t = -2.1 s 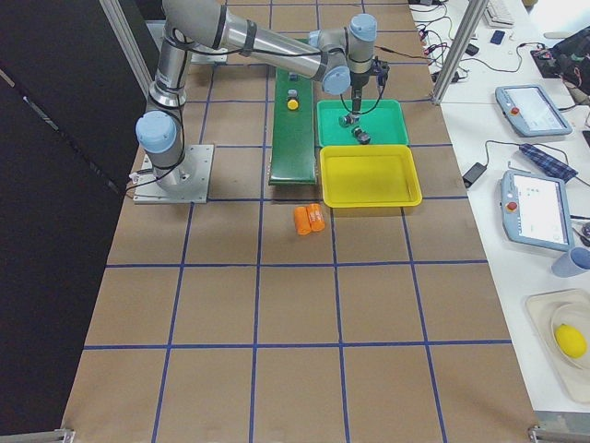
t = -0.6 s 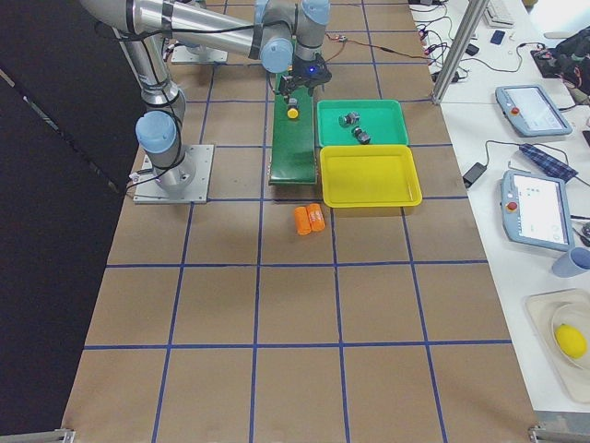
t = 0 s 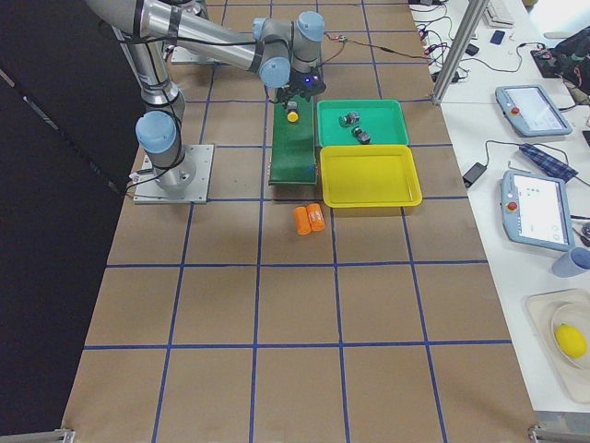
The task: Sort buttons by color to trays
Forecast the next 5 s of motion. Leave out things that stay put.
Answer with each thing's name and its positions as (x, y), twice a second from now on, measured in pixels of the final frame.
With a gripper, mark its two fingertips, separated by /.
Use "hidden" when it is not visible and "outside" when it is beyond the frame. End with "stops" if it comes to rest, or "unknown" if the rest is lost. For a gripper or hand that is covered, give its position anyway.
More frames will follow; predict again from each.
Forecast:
yellow push button: (292, 112) (292, 115) (292, 118) (292, 122) (291, 126) (304, 126) (318, 126) (335, 147) (352, 169) (357, 175) (357, 175)
yellow push button: hidden hidden hidden hidden hidden hidden (292, 102) hidden hidden hidden (292, 117)
robot's right gripper: (307, 102)/(285, 107) (303, 108)/(282, 113) (301, 112)/(280, 117) (300, 115)/(280, 120) (296, 119)/(281, 123) (295, 125)/(287, 127) (315, 121)/(307, 125) (349, 147)/(342, 153) (360, 154)/(348, 165) (341, 128)/(325, 142) (307, 114)/(287, 125)

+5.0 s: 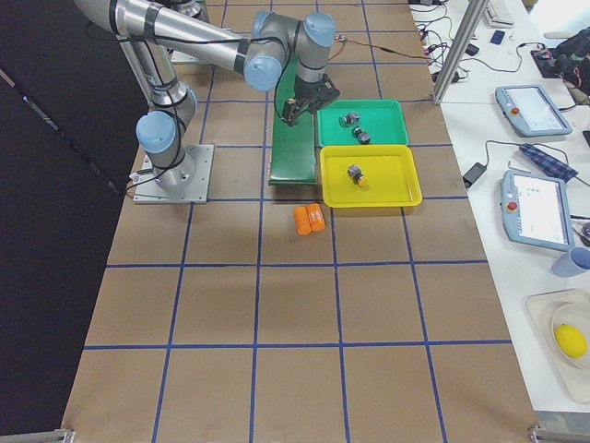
yellow push button: (292, 116) (292, 120) (292, 124) (292, 128) (292, 131) (292, 134) (298, 135) (314, 140) (343, 155) (371, 169) (373, 171)
robot's right gripper: (309, 114)/(290, 125) (297, 115)/(276, 123) (300, 121)/(279, 130) (300, 124)/(279, 133) (301, 124)/(280, 133) (299, 127)/(280, 135) (294, 133)/(286, 136) (314, 134)/(307, 138) (359, 141)/(353, 146) (369, 141)/(354, 152) (348, 106)/(333, 122)

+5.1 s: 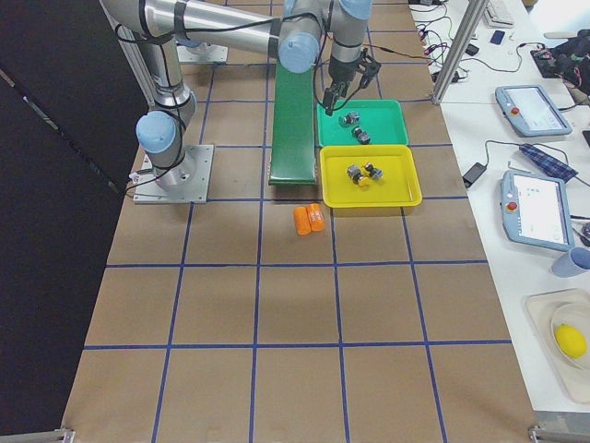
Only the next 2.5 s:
robot's right gripper: (342, 98)/(329, 115) (316, 71)/(311, 90) (305, 69)/(304, 87) (303, 71)/(302, 87) (296, 65)/(295, 81) (295, 63)/(293, 80)

